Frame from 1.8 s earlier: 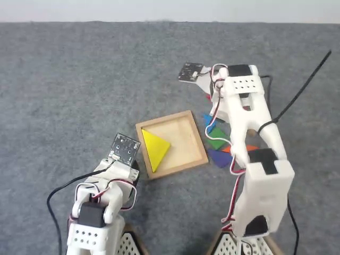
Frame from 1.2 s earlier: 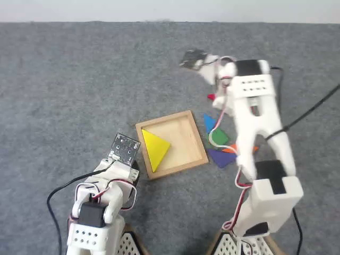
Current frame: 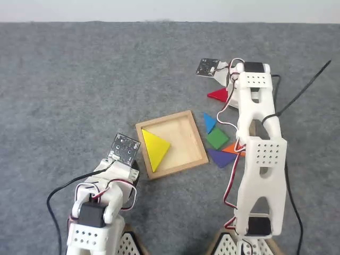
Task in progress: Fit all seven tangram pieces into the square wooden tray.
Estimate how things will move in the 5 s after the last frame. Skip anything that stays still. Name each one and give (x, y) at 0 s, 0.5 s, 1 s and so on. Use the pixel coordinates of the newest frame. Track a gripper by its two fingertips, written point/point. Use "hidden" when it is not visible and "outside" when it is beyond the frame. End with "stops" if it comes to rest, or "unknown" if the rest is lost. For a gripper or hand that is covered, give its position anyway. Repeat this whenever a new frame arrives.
large red triangle: (230, 96) (217, 105) (215, 107) (215, 107) (216, 107) (219, 108) (221, 110) (223, 114) (225, 118) (227, 122) (228, 125)
small blue triangle: (209, 123) (209, 123) (209, 123) (209, 123) (209, 123) (209, 123) (208, 124) (208, 124) (207, 125) (205, 126) (204, 127)
right gripper: (237, 107)/(244, 90) (227, 112)/(232, 95) (218, 107)/(232, 96) (214, 109)/(224, 96) (213, 113)/(220, 96) (212, 115)/(222, 97) (214, 107)/(228, 98) (220, 112)/(237, 106) (221, 116)/(239, 110) (217, 117)/(236, 111) (212, 118)/(233, 112)

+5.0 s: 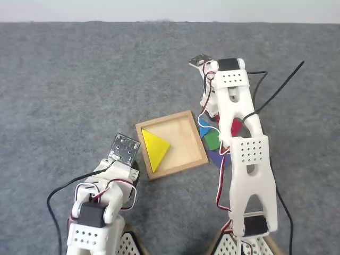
large red triangle: (228, 125) (228, 127) (228, 127) (229, 130) (227, 132) (223, 130) (211, 117) (194, 118) (177, 119) (160, 120) (164, 125)
green square: (215, 140) (215, 140) (215, 140) (213, 142) (207, 147) stops
right gripper: (212, 118)/(233, 112) (223, 115)/(243, 109) (224, 122)/(244, 117) (220, 128)/(239, 123) (216, 134)/(232, 129) (217, 130)/(227, 126) (206, 114)/(214, 112) (190, 117)/(198, 115) (174, 120)/(182, 119) (158, 123)/(165, 123) (160, 126)/(167, 127)

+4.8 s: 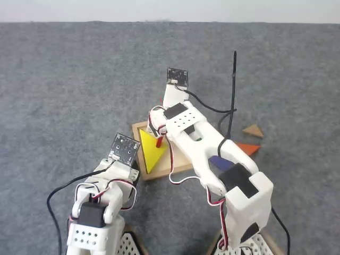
large red triangle: (163, 124) (165, 126) (168, 128) (171, 130) (172, 131) (173, 131) (173, 129) (170, 127) (165, 127) (160, 128) (158, 128)
right gripper: (159, 125)/(167, 126) (160, 126)/(168, 128) (158, 135)/(173, 135) (152, 131)/(168, 130) (164, 143)/(176, 138) (169, 149)/(179, 142) (166, 144)/(174, 138) (165, 140)/(171, 135) (168, 138)/(174, 133) (170, 136)/(176, 132) (168, 131)/(173, 128)

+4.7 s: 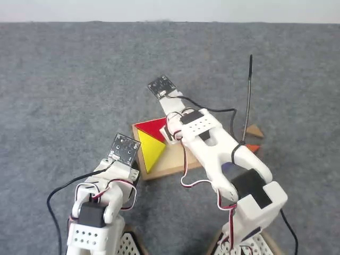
large red triangle: (158, 128) (158, 128) (159, 129) (164, 132) stops
orange parallelogram: (244, 149) (244, 149) (244, 149) (244, 149) (244, 149) (244, 149) (243, 149) (242, 143) (242, 142) (242, 141) (241, 137)
right gripper: (172, 135)/(177, 131) (165, 129)/(170, 125) (161, 125)/(165, 122) (173, 127)/(178, 124) (213, 127)/(219, 124) (234, 152)/(243, 144) (239, 162)/(245, 142) (240, 154)/(245, 135) (240, 149)/(244, 134) (240, 147)/(244, 133) (238, 143)/(243, 130)

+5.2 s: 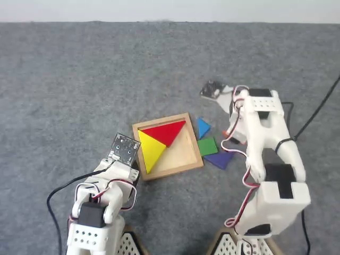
orange parallelogram: (240, 135) (212, 131) (189, 137) (184, 138) (185, 138) (185, 137) (185, 138) (185, 138) (187, 140) (188, 142) (193, 146)
right gripper: (237, 141)/(243, 129) (210, 137)/(217, 126) (184, 141)/(195, 133) (178, 131)/(191, 131) (178, 130)/(191, 129) (177, 129)/(190, 127) (178, 131)/(190, 128) (178, 133)/(191, 129) (179, 135)/(191, 131) (179, 137)/(192, 132) (183, 141)/(197, 136)

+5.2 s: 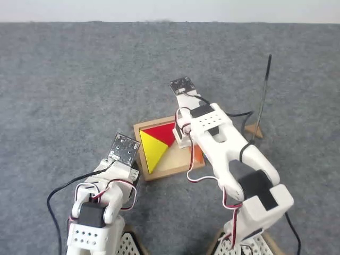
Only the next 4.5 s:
orange parallelogram: (195, 148) (193, 146) (191, 143) (191, 137) (193, 135) (193, 134) (189, 137) (185, 140) stops
right gripper: (185, 142)/(199, 138) (187, 148)/(200, 142) (188, 153)/(201, 147) (189, 152)/(200, 145) (199, 145)/(210, 139) (211, 141)/(219, 137) (201, 144)/(207, 140) (194, 146)/(200, 142) (186, 146)/(191, 141) (186, 147)/(191, 143)

